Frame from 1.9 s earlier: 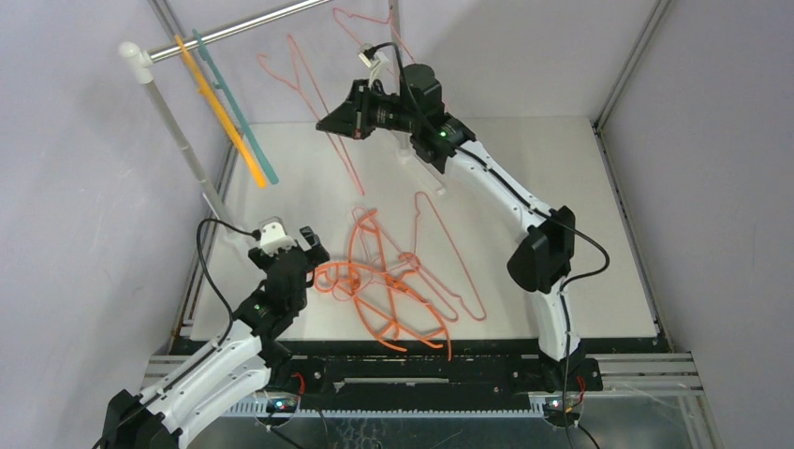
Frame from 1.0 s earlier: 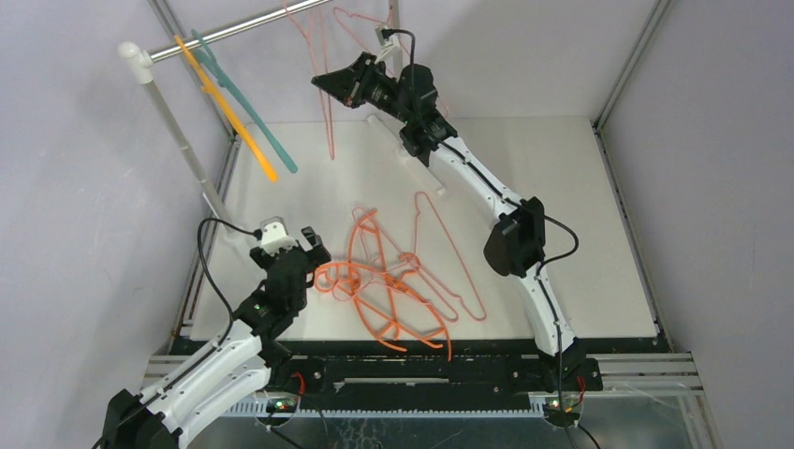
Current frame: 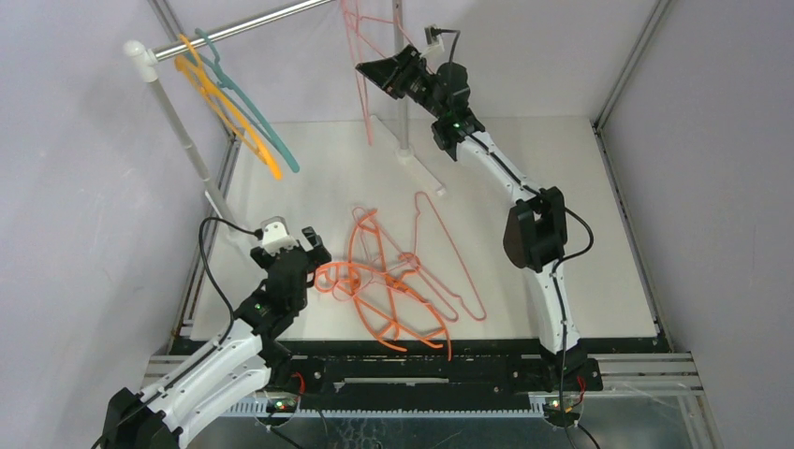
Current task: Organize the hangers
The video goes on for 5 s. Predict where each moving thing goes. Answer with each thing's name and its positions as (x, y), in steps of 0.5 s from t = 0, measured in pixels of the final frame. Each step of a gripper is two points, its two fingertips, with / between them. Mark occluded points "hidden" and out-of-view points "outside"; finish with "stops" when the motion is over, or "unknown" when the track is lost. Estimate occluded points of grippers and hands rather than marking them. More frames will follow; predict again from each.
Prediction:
pink wire hanger: (442, 258) (442, 258) (442, 258) (442, 258) (442, 258) (443, 259) (451, 265) (446, 259) (409, 188) (356, 133) (335, 79)
robot's right gripper: (360, 65)/(364, 68) (387, 72)/(410, 77) (418, 151)/(457, 147) (425, 265)/(455, 250) (430, 288)/(449, 278) (433, 281)/(440, 278) (436, 282)/(436, 282) (434, 271)/(434, 271) (407, 200)/(407, 200) (358, 148)/(358, 148) (336, 79)/(336, 79)

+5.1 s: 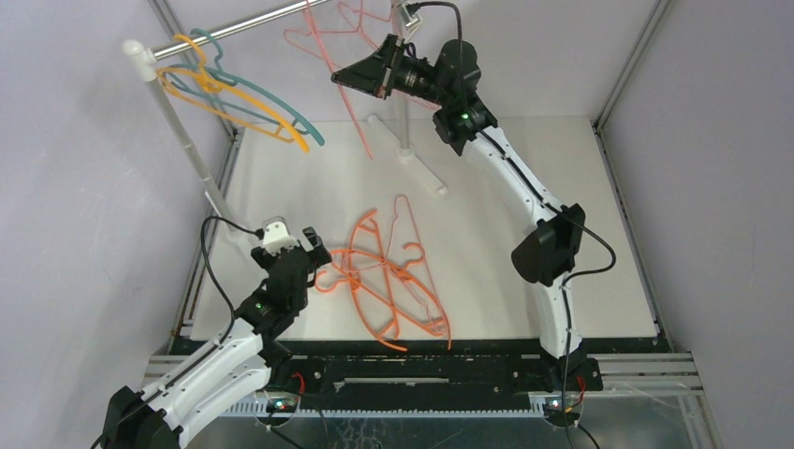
pink wire hanger: (408, 264) (408, 264) (408, 264) (408, 264) (408, 264) (408, 264) (408, 264) (407, 248) (410, 223) (387, 217) (370, 149)
robot's right gripper: (335, 75)/(335, 75) (337, 77)/(337, 77) (349, 85)/(366, 90) (390, 143)/(421, 135) (400, 276)/(422, 260) (413, 305)/(426, 295) (415, 311)/(426, 304) (417, 304)/(418, 304) (416, 270)/(416, 270) (401, 261)/(401, 261) (385, 199)/(385, 199)

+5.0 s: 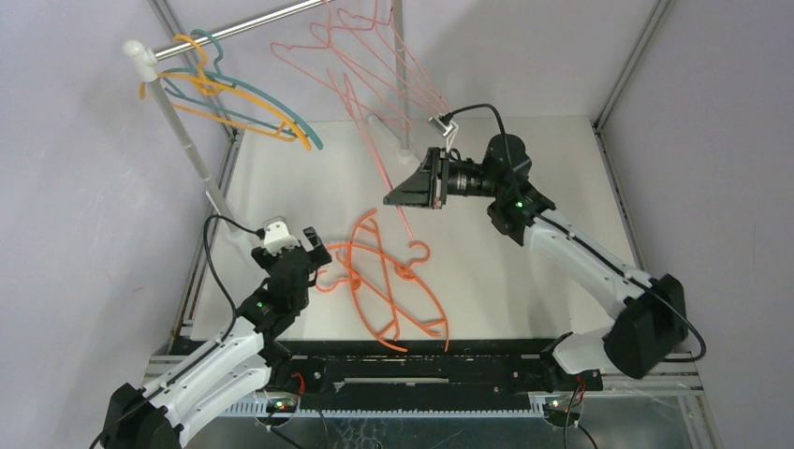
pink wire hanger: (336, 74) (333, 69) (330, 66) (333, 74) (339, 72) (336, 71) (338, 74) (340, 68) (346, 68) (355, 67) (366, 62)
pink wire hanger: (370, 149) (353, 115) (342, 91) (350, 108) (353, 106) (335, 106) (326, 109) (312, 89) (322, 71) (351, 65) (368, 60)
robot's right gripper: (385, 199)/(385, 198) (361, 161)/(361, 161) (346, 139)/(346, 139) (350, 150)/(350, 150) (355, 145)/(355, 145) (343, 151)/(343, 151) (338, 157)/(338, 157) (321, 136)/(321, 136) (320, 111)/(320, 111) (356, 103)/(356, 103) (378, 91)/(380, 98)

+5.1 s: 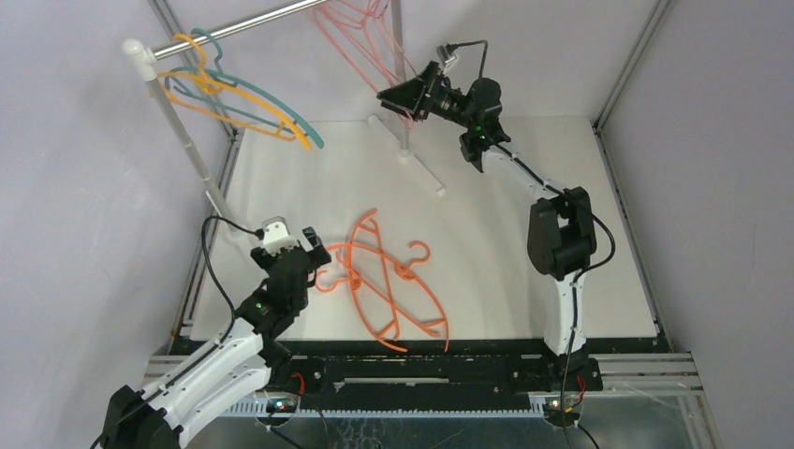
orange plastic hanger: (395, 283) (395, 283) (395, 283) (395, 283) (395, 283) (395, 283) (396, 279) (401, 270) (391, 256) (385, 255) (386, 249)
robot's left gripper: (283, 250)/(317, 237) (283, 250)/(317, 238) (283, 251)/(317, 238) (283, 252)/(317, 239) (283, 254)/(317, 242) (283, 254)/(317, 242) (283, 254)/(317, 242) (284, 254)/(318, 242) (300, 252)/(333, 242) (333, 261)/(359, 250) (346, 269)/(364, 256)
robot's right gripper: (379, 94)/(382, 101) (402, 91)/(420, 92) (416, 103)/(446, 105) (395, 183)/(433, 169) (393, 292)/(417, 274) (433, 304)/(443, 300) (435, 302)/(435, 302) (441, 289)/(441, 289) (431, 259)/(431, 259) (426, 255)/(426, 255) (426, 245)/(426, 245)

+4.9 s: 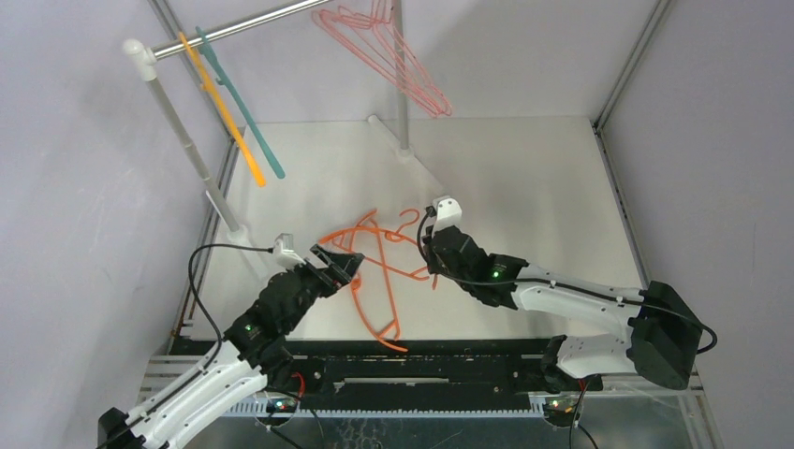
orange plastic hanger: (386, 248) (388, 254) (390, 256) (390, 256) (390, 256) (390, 251) (388, 257) (382, 264) (365, 277) (373, 269) (369, 253)
teal plastic hanger: (242, 105) (238, 109) (236, 108) (234, 110) (232, 110) stops
robot's left gripper: (343, 267)/(362, 256) (361, 281)/(377, 267) (363, 285)/(381, 270) (361, 286)/(380, 270) (357, 284)/(376, 269) (357, 284)/(375, 268) (356, 284)/(375, 269) (355, 285)/(375, 269) (355, 284)/(374, 269) (369, 277)/(369, 277) (364, 263)/(364, 263)
robot's right gripper: (427, 247)/(427, 247) (416, 234)/(416, 234) (408, 245)/(426, 237) (420, 264)/(430, 259) (421, 274)/(431, 269) (426, 271)/(426, 271) (427, 261)/(427, 261) (419, 260)/(419, 260) (396, 294)/(396, 294) (391, 289)/(391, 289) (416, 297)/(428, 291)

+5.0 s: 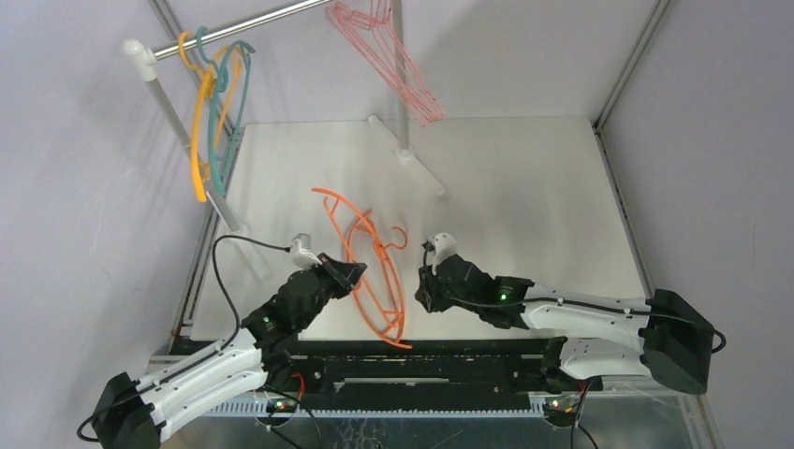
orange plastic hanger: (368, 254) (373, 236) (373, 230) (374, 225) (370, 231) (374, 210) (363, 171) (318, 121) (322, 85) (308, 57) (304, 41)
robot's left gripper: (364, 264)/(364, 264) (370, 244)/(370, 244) (372, 239)/(372, 239) (374, 236)/(374, 236) (366, 242)/(384, 239) (351, 252)/(375, 249) (351, 256)/(376, 258) (347, 264)/(374, 265) stops
robot's right gripper: (416, 296)/(426, 290) (408, 282)/(421, 275) (399, 283)/(410, 275) (397, 282)/(407, 275) (402, 280)/(402, 280) (415, 260)/(415, 260) (412, 222)/(412, 222) (376, 157)/(376, 157) (383, 128)/(383, 128) (373, 105)/(373, 105) (361, 93)/(361, 93)

